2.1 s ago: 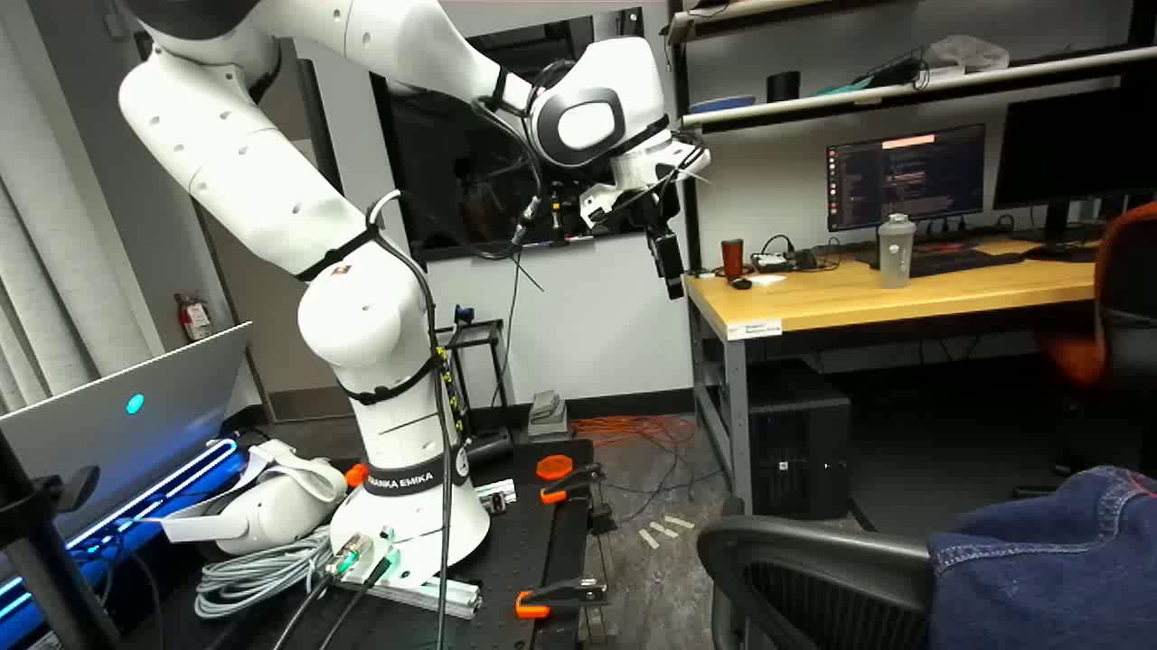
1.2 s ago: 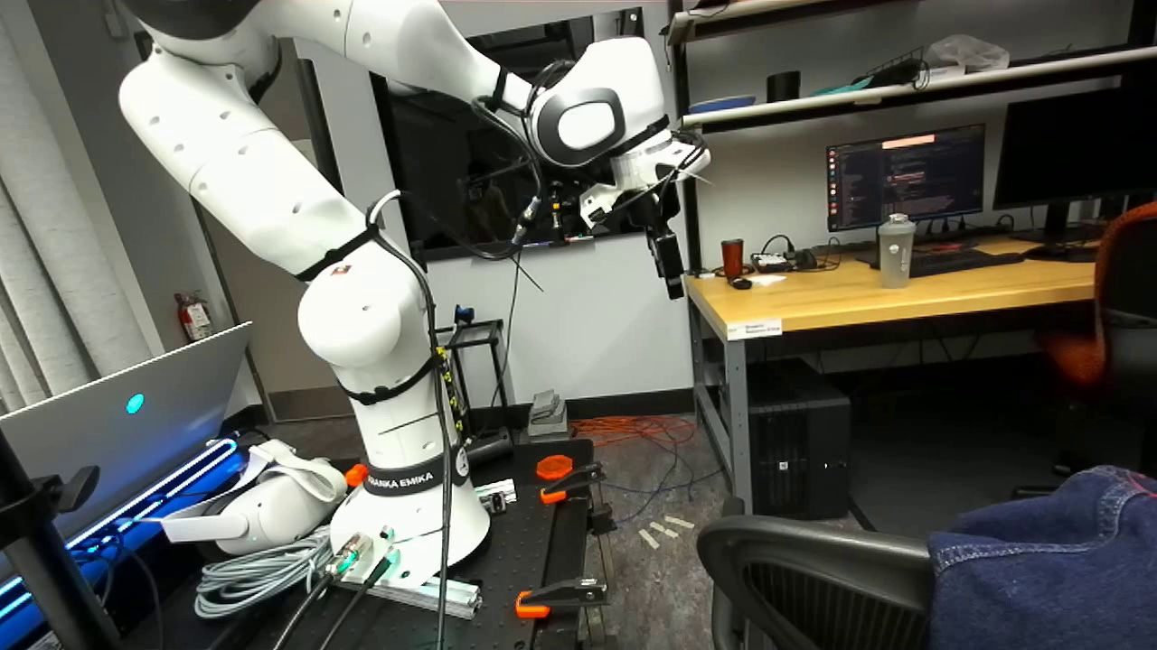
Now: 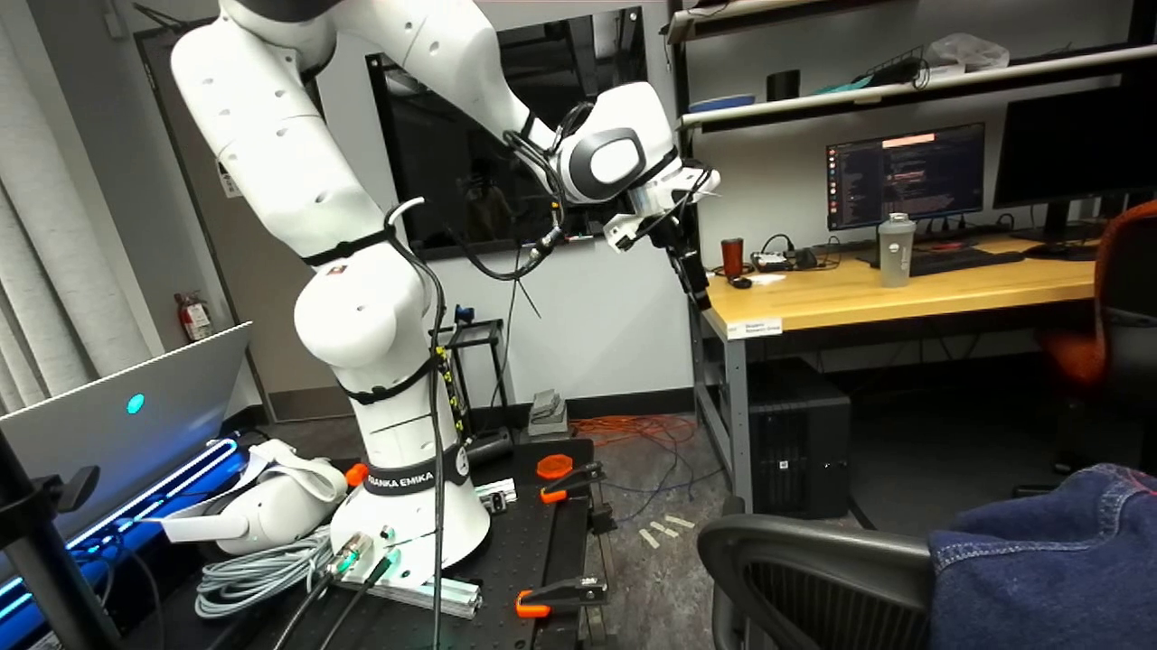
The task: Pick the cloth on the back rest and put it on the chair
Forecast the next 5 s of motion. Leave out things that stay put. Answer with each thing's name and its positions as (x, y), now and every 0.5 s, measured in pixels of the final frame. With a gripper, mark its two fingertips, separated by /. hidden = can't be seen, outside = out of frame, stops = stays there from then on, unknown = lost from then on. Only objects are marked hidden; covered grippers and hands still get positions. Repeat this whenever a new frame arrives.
gripper: (705, 306)/(691, 290) (733, 323)/(718, 306) (732, 321)/(718, 305) (744, 325)/(731, 307) (812, 329)/(800, 308) (892, 316)/(881, 295) (929, 342)/(936, 316) (922, 352)/(931, 325) (936, 418)/(954, 388) (951, 486)/(994, 452) (1022, 528)/(1063, 490)

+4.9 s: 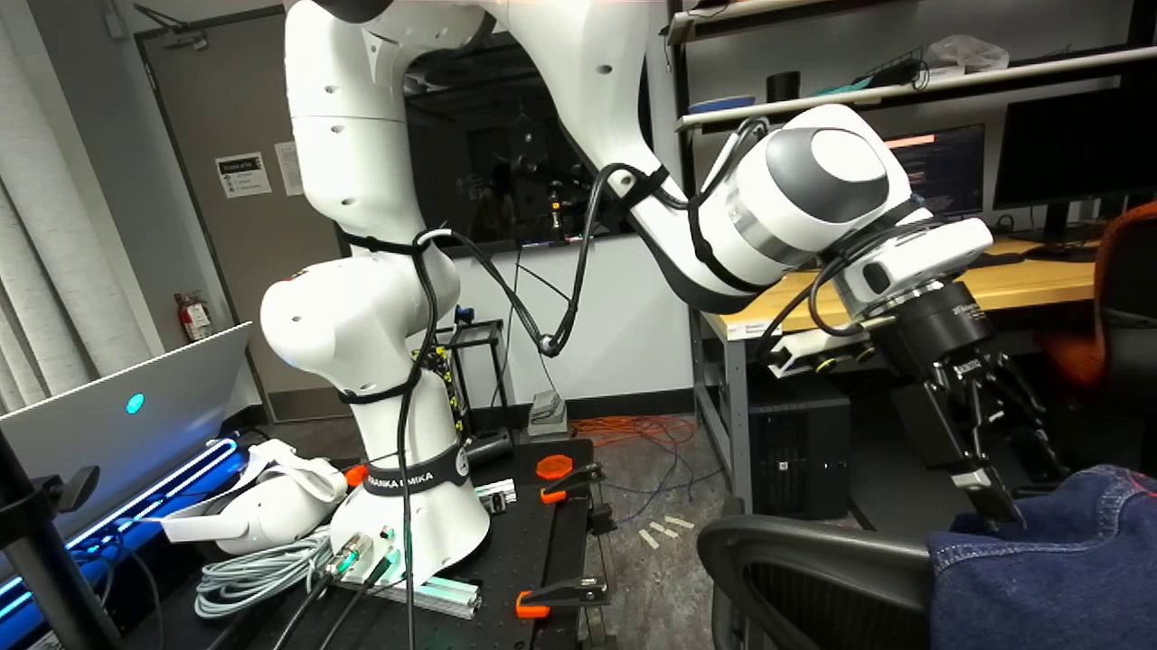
blue denim jacket: (1059, 578) (1061, 583) (1075, 577) (1079, 528) (1081, 473) (1065, 380) (1046, 302) (1035, 300) (1031, 370) (1026, 441) (1003, 483)
gripper: (1004, 517)/(1046, 479) (1063, 562)/(1092, 528) (1137, 520)/(1143, 511) outside outside outside outside outside outside (1053, 191)/(1051, 190) (914, 331)/(904, 323)

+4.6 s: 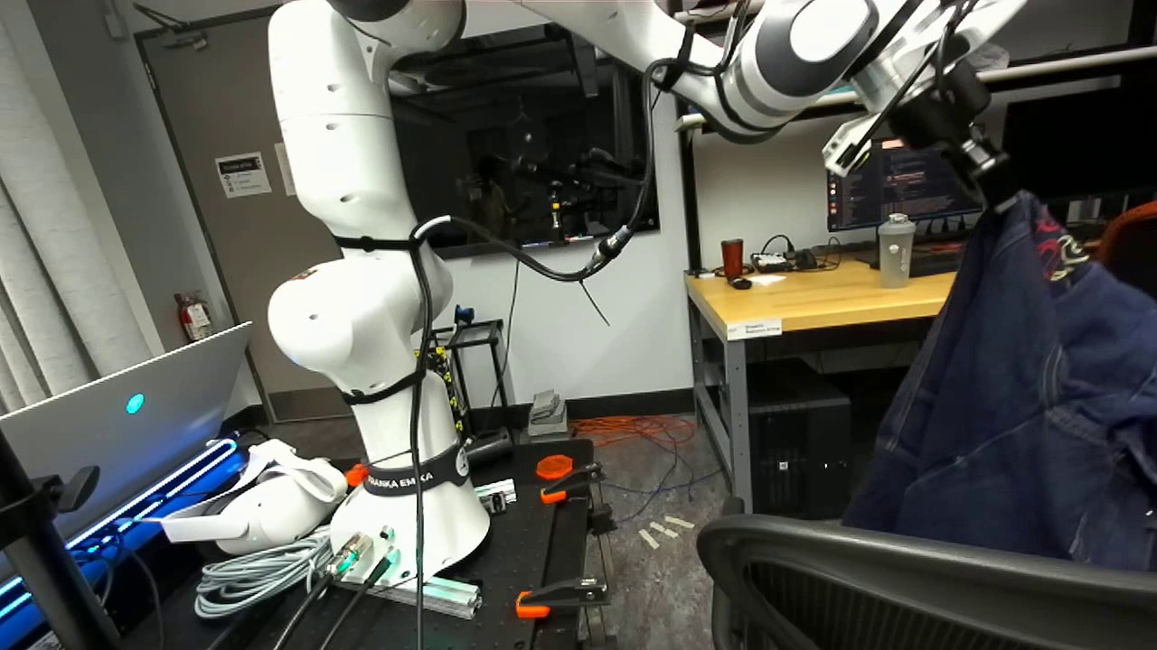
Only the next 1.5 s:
blue denim jacket: (1025, 455) (997, 489) (970, 524) (944, 556)
gripper: (1020, 227)/(1019, 226) (902, 338)/(888, 329) (906, 325)/(869, 312) (942, 306)/(896, 294)

